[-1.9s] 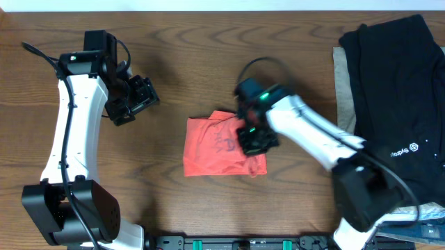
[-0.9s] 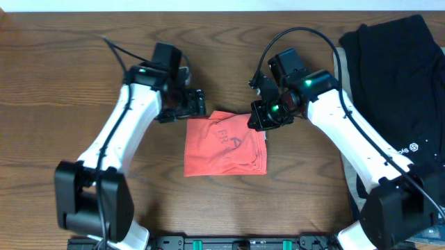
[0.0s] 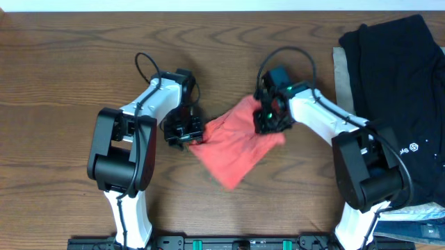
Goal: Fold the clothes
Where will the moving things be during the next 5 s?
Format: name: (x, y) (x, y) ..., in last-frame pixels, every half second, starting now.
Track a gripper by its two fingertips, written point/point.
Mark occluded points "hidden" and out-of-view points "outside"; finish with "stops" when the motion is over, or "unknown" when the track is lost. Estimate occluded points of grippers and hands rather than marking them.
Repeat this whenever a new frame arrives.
red folded shirt: (236, 140) (248, 135) (260, 130) (234, 119) (136, 84) (102, 87) (101, 86) (96, 82) (89, 77) (86, 79) (86, 79)
robot's left gripper: (185, 150)/(200, 147) (190, 97)/(218, 95) (229, 111)/(250, 118) (229, 115)/(231, 115) (94, 105)/(105, 93) (72, 125)/(79, 98) (101, 97)/(125, 76) (122, 118)/(149, 103) (83, 123)/(106, 103) (106, 107)/(135, 92) (137, 151)/(172, 147)
robot's right gripper: (258, 130)/(264, 130) (283, 112)/(301, 109) (293, 113)/(320, 108) (295, 117)/(320, 113) (296, 120)/(321, 116) (296, 120)/(321, 116) (299, 119)/(325, 116) (302, 121)/(327, 119) (302, 122)/(327, 119) (304, 107)/(336, 107) (300, 128)/(335, 130)

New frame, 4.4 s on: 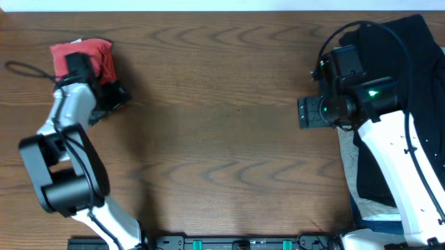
robot's left gripper: (100, 114)/(126, 97) (142, 140)/(175, 136) (131, 147)/(168, 140) (104, 166)/(144, 162) (105, 176)/(145, 172) (110, 194)/(149, 189) stops
robot's right gripper: (301, 114)/(332, 113) (301, 121)/(335, 123) (303, 127)/(338, 127) (315, 164)/(352, 162) (315, 176)/(352, 175) (323, 176)/(361, 175) (322, 163)/(361, 157) (314, 139)/(354, 130) (311, 145)/(349, 135) stops

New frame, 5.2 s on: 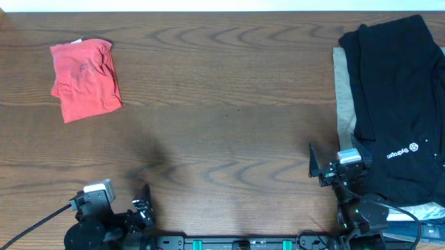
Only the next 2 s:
robot's left gripper: (109, 194)/(148, 188) (101, 171)/(138, 160) (111, 147)/(145, 139) stops

